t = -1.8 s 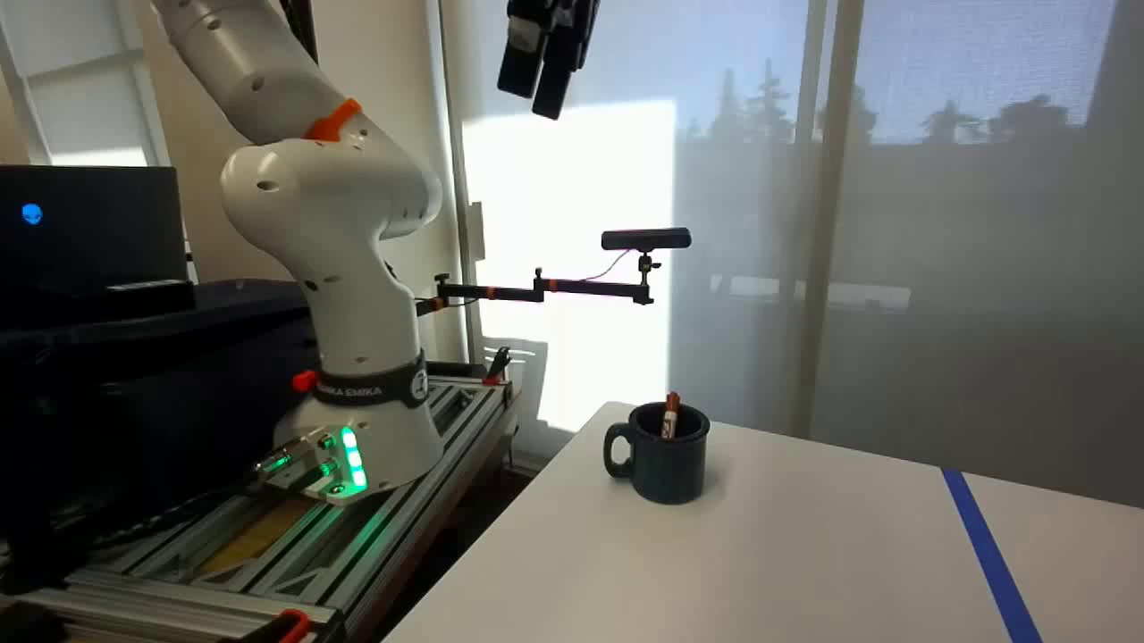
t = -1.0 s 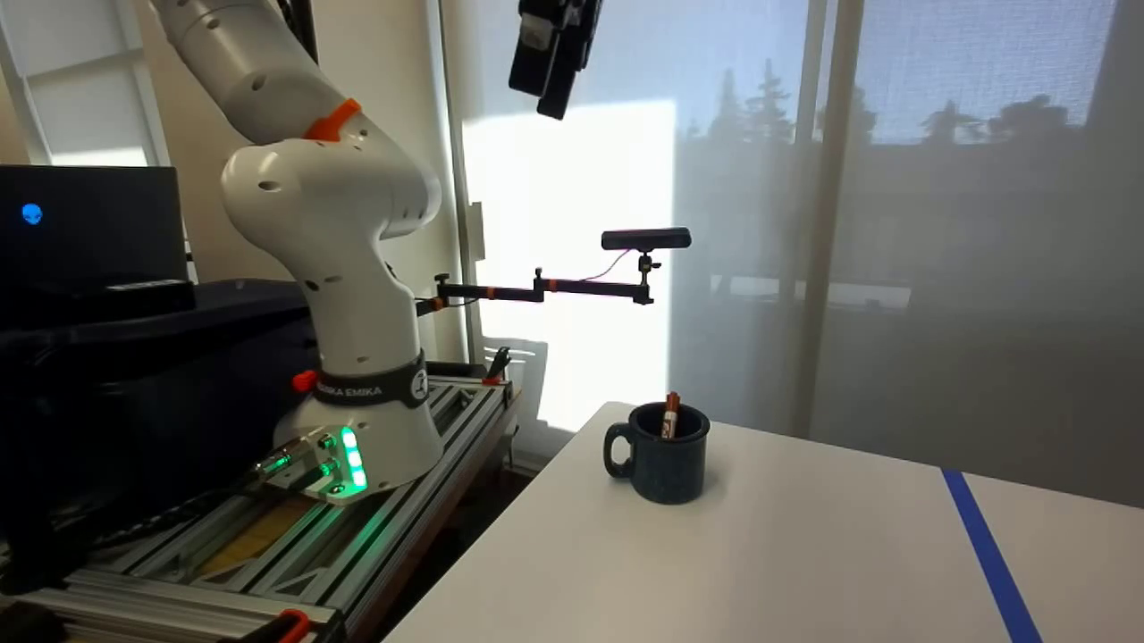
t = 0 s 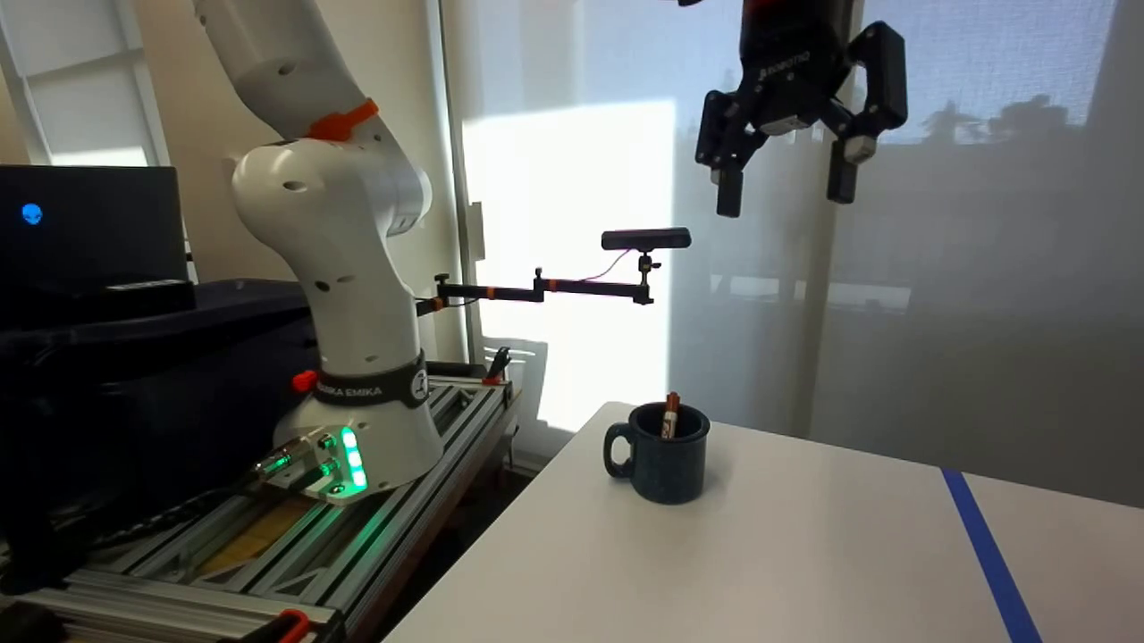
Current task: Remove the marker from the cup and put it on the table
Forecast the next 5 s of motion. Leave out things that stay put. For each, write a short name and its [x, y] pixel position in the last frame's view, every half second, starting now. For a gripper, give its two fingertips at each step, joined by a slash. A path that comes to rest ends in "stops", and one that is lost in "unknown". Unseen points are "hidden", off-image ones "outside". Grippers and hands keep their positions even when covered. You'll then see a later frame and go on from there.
gripper: [840, 202]/[733, 217] [831, 217]/[732, 224] [849, 275]/[747, 277] [795, 278]/[712, 277] [753, 292]/[679, 283] [729, 319]/[660, 304] [711, 351]/[644, 332] [706, 374]/[639, 356] [702, 386]/[640, 369] [689, 394]/[651, 383] [688, 406]/[651, 395]

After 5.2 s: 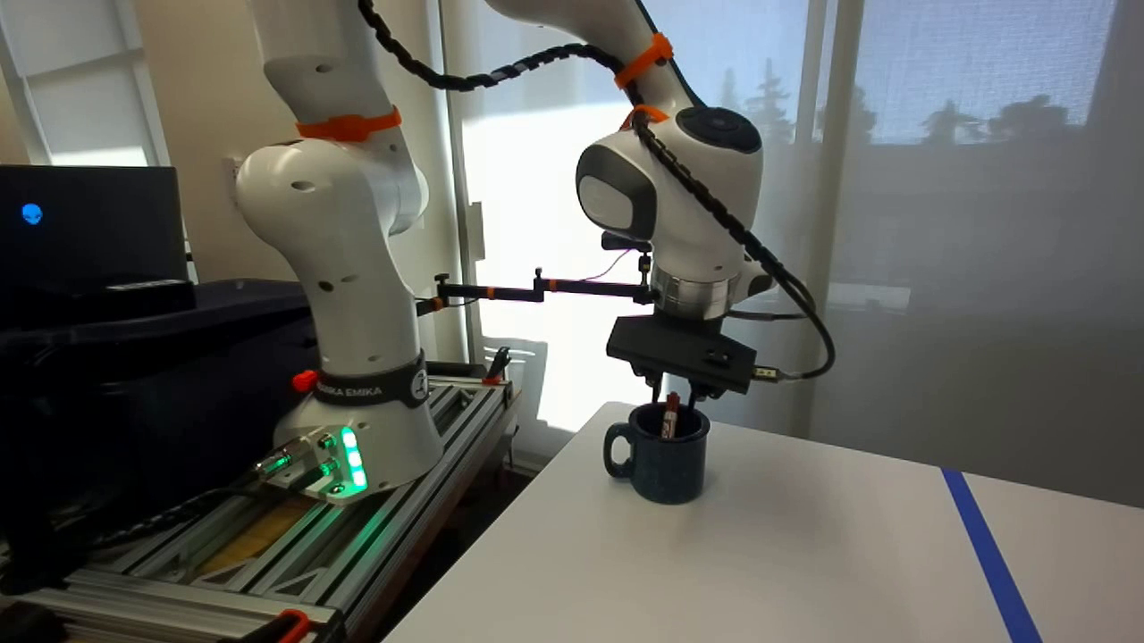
white marker with brown cap: [667, 439] [667, 439] [670, 439] [674, 439] [677, 434] [694, 403] [706, 381] [694, 436] [665, 503] [646, 558] [660, 575]
gripper: [687, 408]/[655, 399] [685, 411]/[662, 405] [691, 412]/[658, 404] [685, 413]/[672, 409] [690, 408]/[676, 405] [707, 379]/[693, 376] [727, 342]/[711, 339] [724, 391]/[708, 385] [695, 477]/[680, 468] [677, 529]/[663, 518] [712, 538]/[668, 512]

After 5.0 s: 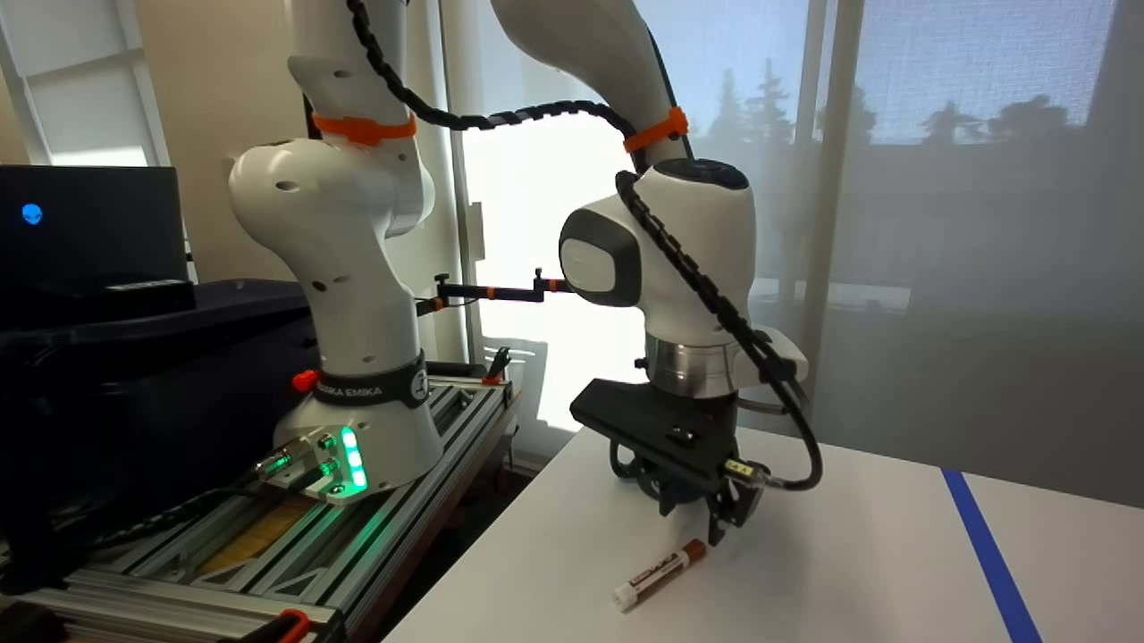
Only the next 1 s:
gripper: [712, 538]/[668, 512] [729, 493]/[656, 454] [721, 400]/[667, 361]

